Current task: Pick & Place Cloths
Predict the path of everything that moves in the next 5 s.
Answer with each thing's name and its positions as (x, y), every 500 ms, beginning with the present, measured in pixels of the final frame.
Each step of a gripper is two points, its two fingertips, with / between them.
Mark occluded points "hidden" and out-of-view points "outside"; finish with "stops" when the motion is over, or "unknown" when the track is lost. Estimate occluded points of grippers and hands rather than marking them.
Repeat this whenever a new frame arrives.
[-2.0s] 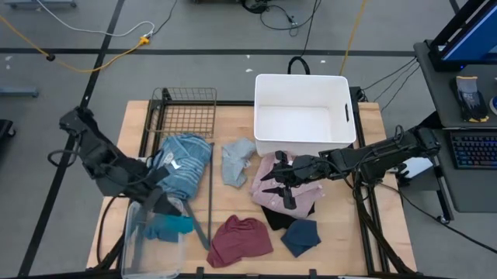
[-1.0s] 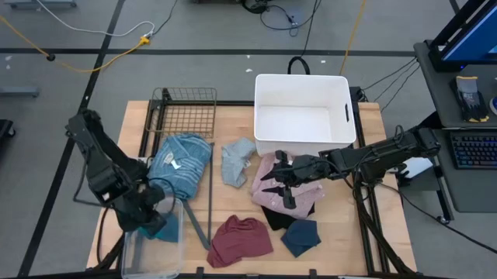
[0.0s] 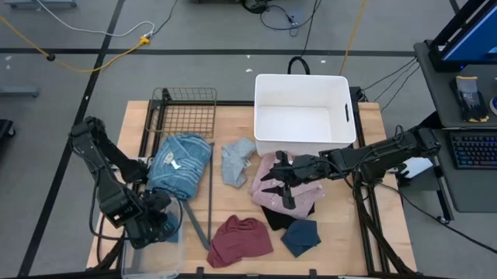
robot's left gripper: (164, 217)/(166, 220) (158, 216)/(166, 226) (167, 203)/(171, 213) (173, 179)/(176, 191) stops
robot's right gripper: (261, 190)/(261, 181) (262, 193)/(261, 184) (270, 210)/(269, 200) (303, 230)/(301, 221) (324, 246)/(323, 237) (326, 245)/(328, 236) (320, 242)/(322, 234) (316, 243)/(319, 236) (317, 240)/(318, 237) (324, 245)/(324, 244) (323, 247)/(324, 243)

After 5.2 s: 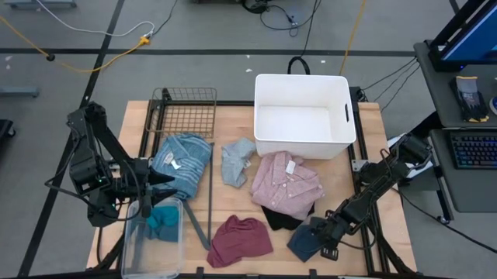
navy blue cloth: (307, 242) (307, 242) (305, 241) (305, 241) (306, 238) (289, 235) (273, 226) (265, 229) (262, 229) stops
robot's left gripper: (176, 180)/(178, 191) (176, 180)/(178, 191) (176, 180)/(178, 191) (176, 180)/(178, 191) (176, 180)/(178, 191) (178, 182)/(179, 193) (196, 201)/(198, 209) (208, 203)/(212, 212) (219, 192)/(222, 203) (235, 200)/(236, 215) (242, 213)/(239, 230)
robot's right gripper: (325, 248)/(326, 243) (326, 248)/(327, 243) (323, 248)/(323, 244) (323, 243)/(324, 242) (325, 237)/(325, 237) (311, 227)/(311, 227) (281, 228)/(281, 228) (271, 235)/(271, 235) (270, 232)/(270, 232) (268, 228)/(268, 228) (267, 228)/(267, 228)

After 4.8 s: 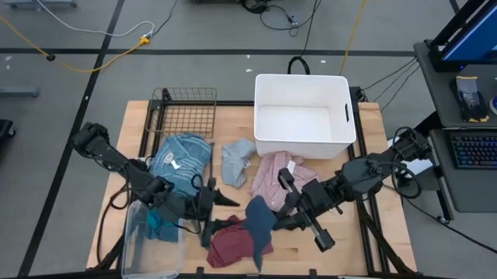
navy blue cloth: (260, 226) (260, 226) (260, 226) (261, 226) (261, 226) (260, 224) (259, 223) (253, 224) (228, 227) (198, 214) (174, 197)
robot's left gripper: (240, 207)/(239, 223) (244, 212)/(241, 228) (250, 222)/(245, 238) (255, 226)/(247, 242) (256, 225)/(249, 241) (255, 228)/(247, 243) (257, 224)/(251, 235) (253, 229)/(253, 229) (222, 230)/(222, 230) (193, 201)/(193, 201) (156, 189)/(156, 189)
robot's right gripper: (267, 228)/(267, 228) (267, 228)/(267, 227) (267, 228)/(267, 227) (267, 228)/(267, 228) (267, 228)/(267, 228) (265, 223)/(265, 223) (264, 222)/(264, 222) (266, 225)/(264, 221) (275, 219)/(273, 211) stops

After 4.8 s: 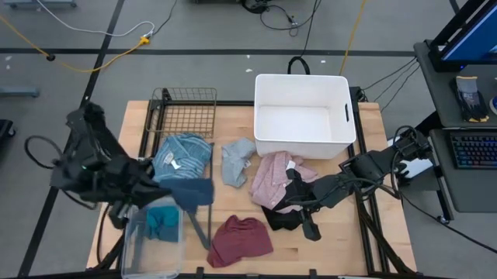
navy blue cloth: (189, 194) (153, 202) (142, 230) (144, 247) (148, 247) (155, 233) (156, 236) (158, 240) stops
robot's left gripper: (170, 191)/(170, 191) (140, 199)/(140, 199) (126, 226)/(126, 226) (127, 250)/(127, 250) (135, 251)/(135, 251) (141, 235)/(141, 235) (144, 237)/(144, 237) (151, 241)/(151, 241) (157, 241)/(157, 241) (156, 239)/(160, 245) (147, 249)/(154, 263)
robot's right gripper: (275, 219)/(273, 211) (275, 219)/(273, 211) (273, 218)/(272, 210) (269, 216)/(268, 209) (265, 218)/(264, 211) (260, 223)/(259, 216) (258, 223)/(257, 216) (257, 219)/(256, 212) (257, 219)/(256, 212) (257, 219)/(256, 212) (259, 224)/(258, 217)

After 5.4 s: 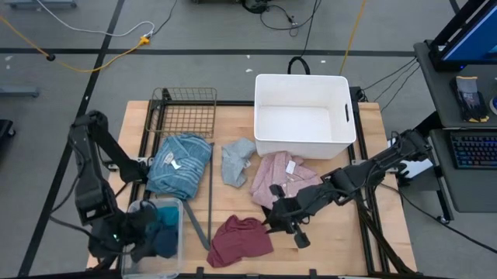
maroon cloth: (238, 241) (238, 241) (238, 241) (238, 241) (238, 241) (238, 241) (238, 241) (237, 241) (236, 238) (235, 235) (233, 220)
robot's left gripper: (151, 245)/(157, 256) (174, 228)/(173, 240) (188, 216)/(182, 233) (192, 211)/(186, 228) (192, 212)/(186, 228) (192, 213)/(186, 230) (192, 213)/(187, 230) (191, 215)/(186, 232) (191, 215)/(186, 232) (193, 212)/(189, 229) (198, 204)/(195, 221)
robot's right gripper: (266, 233)/(263, 227) (276, 233)/(273, 227) (279, 233)/(275, 228) (269, 240)/(265, 236) (260, 247)/(252, 243) (268, 236)/(257, 233) (267, 235)/(256, 233) (262, 235)/(253, 233) (258, 234)/(257, 234) (247, 218)/(247, 218) (236, 204)/(236, 204)

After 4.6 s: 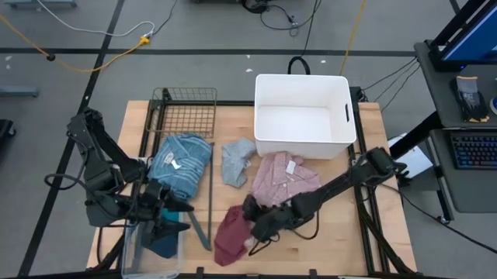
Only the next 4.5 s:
maroon cloth: (235, 235) (233, 216) (235, 206) (249, 218) (275, 239) (282, 248) (263, 239) (253, 234) (250, 231) (246, 228)
robot's left gripper: (194, 210)/(190, 227) (200, 202)/(197, 218) (209, 186)/(208, 200) (220, 173)/(223, 189) (219, 173)/(222, 190) (219, 174)/(223, 190) (234, 184)/(237, 202) (237, 190)/(238, 208) (236, 189)/(238, 207) (238, 193)/(239, 210)
robot's right gripper: (244, 216)/(244, 215) (237, 200)/(237, 200) (243, 191)/(243, 191) (243, 200)/(243, 200) (271, 230)/(271, 230) (287, 239)/(287, 239) (262, 226)/(262, 226) (259, 226)/(259, 226) (259, 226)/(259, 226) (254, 222)/(254, 222)

